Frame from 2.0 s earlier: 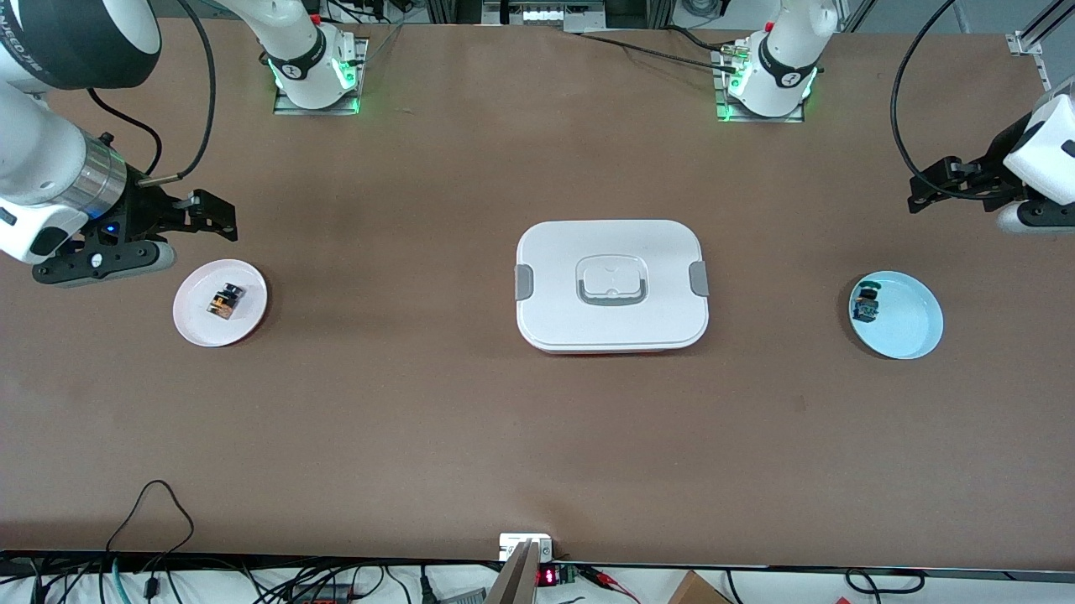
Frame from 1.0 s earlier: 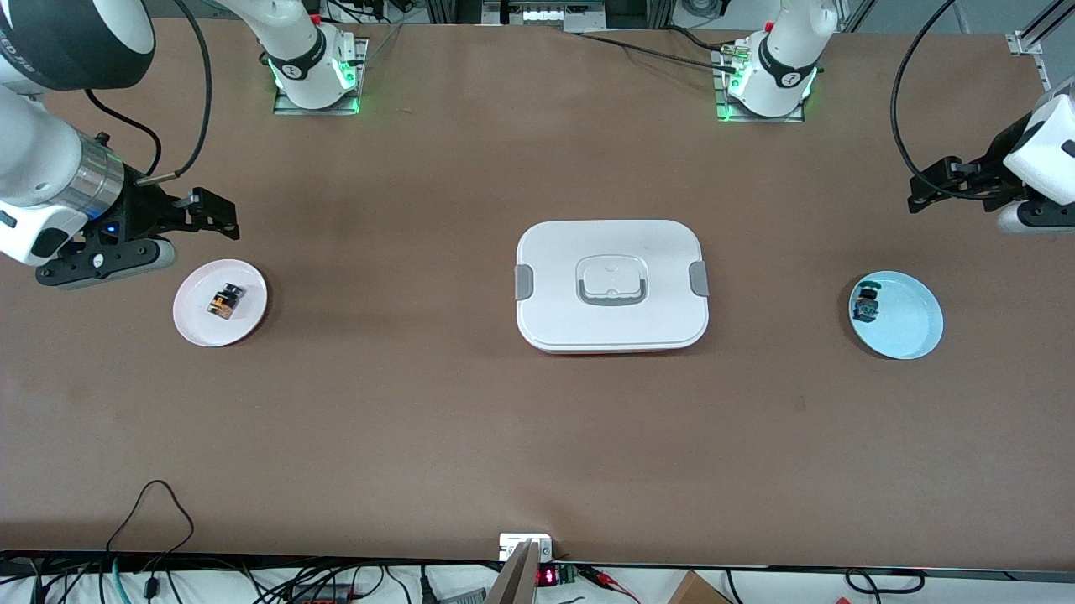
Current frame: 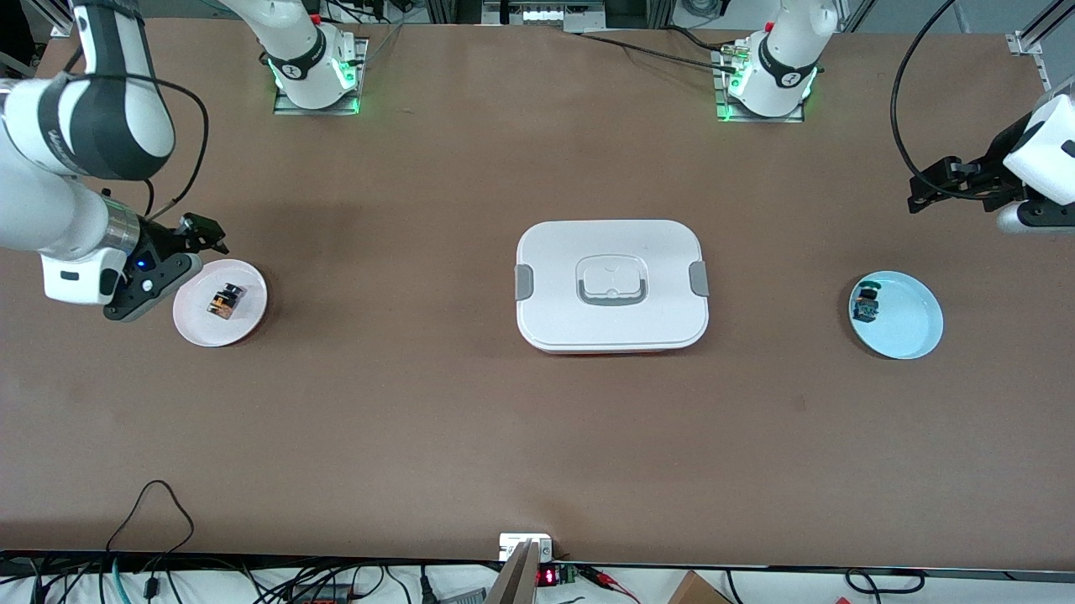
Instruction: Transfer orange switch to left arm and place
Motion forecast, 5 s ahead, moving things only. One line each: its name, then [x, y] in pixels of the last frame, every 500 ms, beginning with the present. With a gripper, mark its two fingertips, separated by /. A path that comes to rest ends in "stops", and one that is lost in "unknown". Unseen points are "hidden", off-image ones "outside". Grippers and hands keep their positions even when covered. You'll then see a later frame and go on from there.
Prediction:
orange and black switch: [225, 300] [225, 300] [225, 300] [225, 300] [225, 300] [225, 300] [225, 299] [238, 291] [275, 273] [368, 254] [473, 230]
robot's left gripper: [912, 207]/[981, 206] [912, 207]/[981, 206] [912, 207]/[981, 206] [912, 207]/[981, 206] [912, 207]/[981, 206] [912, 207]/[981, 206] [912, 207]/[981, 206] [913, 207]/[981, 206] [913, 207]/[981, 206] [912, 205]/[980, 204] [867, 181]/[925, 185]
robot's right gripper: [176, 282]/[222, 249] [177, 300]/[214, 267] [193, 315]/[224, 281] [201, 318]/[231, 283] [208, 321]/[236, 287] [214, 320]/[238, 290] [216, 319]/[236, 293] [217, 312]/[234, 283] [277, 293]/[286, 257] [373, 276]/[377, 235] [481, 260]/[486, 214]

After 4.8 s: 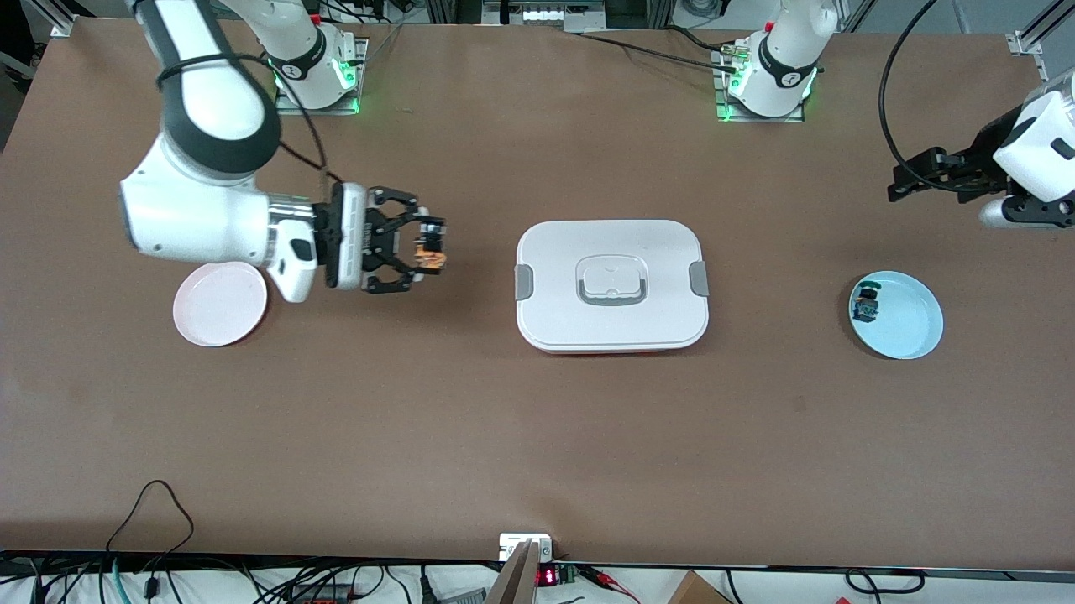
orange and black switch: [430, 243] [543, 207] [581, 201] [617, 195] [641, 191] [643, 190] [645, 189] [647, 188] [649, 188] [662, 192] [719, 223]
robot's left gripper: [893, 196]/[957, 198] [826, 163]/[872, 171] [783, 182]/[799, 197] [709, 205]/[703, 223] [680, 219]/[666, 230] [645, 192]/[637, 206] [637, 189]/[632, 199] [634, 191]/[631, 196] [636, 197]/[633, 202] [642, 193]/[644, 201] [693, 219]/[701, 229]
robot's right gripper: [434, 270]/[438, 225] [549, 235]/[556, 187] [606, 221]/[616, 170] [642, 220]/[650, 168] [649, 217]/[656, 165] [650, 215]/[658, 164] [651, 215]/[659, 163] [655, 212]/[663, 160] [633, 236]/[646, 166] [576, 261]/[581, 187] [448, 241]/[434, 168]

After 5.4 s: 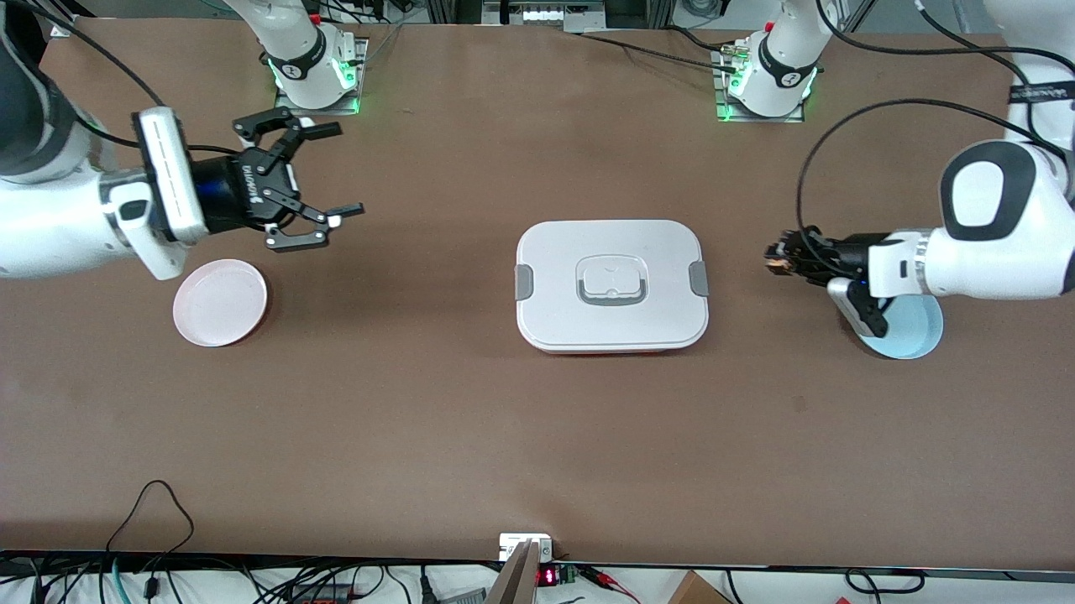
orange and black switch: [779, 257] [852, 288] [904, 308] [916, 319] [912, 327] stops
robot's left gripper: [764, 252]/[773, 263] [844, 279]/[853, 293] [900, 301]/[906, 317] [918, 313]/[921, 329] [905, 320]/[906, 336] [902, 319]/[903, 335] [904, 310]/[903, 342] [926, 285]/[927, 331] [947, 259]/[970, 308] [928, 227]/[977, 265] [934, 232]/[1002, 235]
robot's right gripper: [368, 205]/[347, 132] [285, 189]/[270, 117] [214, 180]/[223, 112] [164, 167]/[199, 112] [172, 154]/[224, 114] [142, 198]/[204, 166] [144, 184]/[211, 172] [127, 183]/[193, 182] [118, 190]/[183, 188] [132, 209]/[195, 206] [124, 208]/[187, 206]

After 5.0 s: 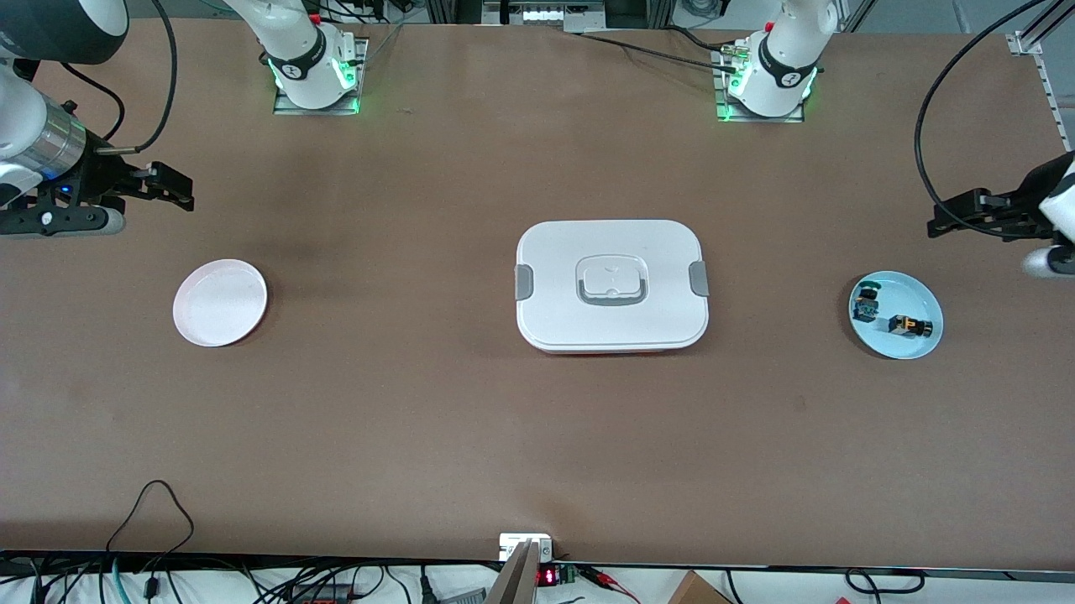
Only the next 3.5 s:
robot's left gripper: [930, 230]/[998, 235] [905, 224]/[972, 225] [901, 220]/[969, 222] [915, 220]/[982, 223] [907, 220]/[976, 226] stops
robot's right gripper: [125, 208]/[188, 206] [111, 216]/[177, 213] [106, 228]/[172, 225] [113, 233]/[178, 230] [112, 233]/[177, 230] [120, 234]/[185, 229] stops

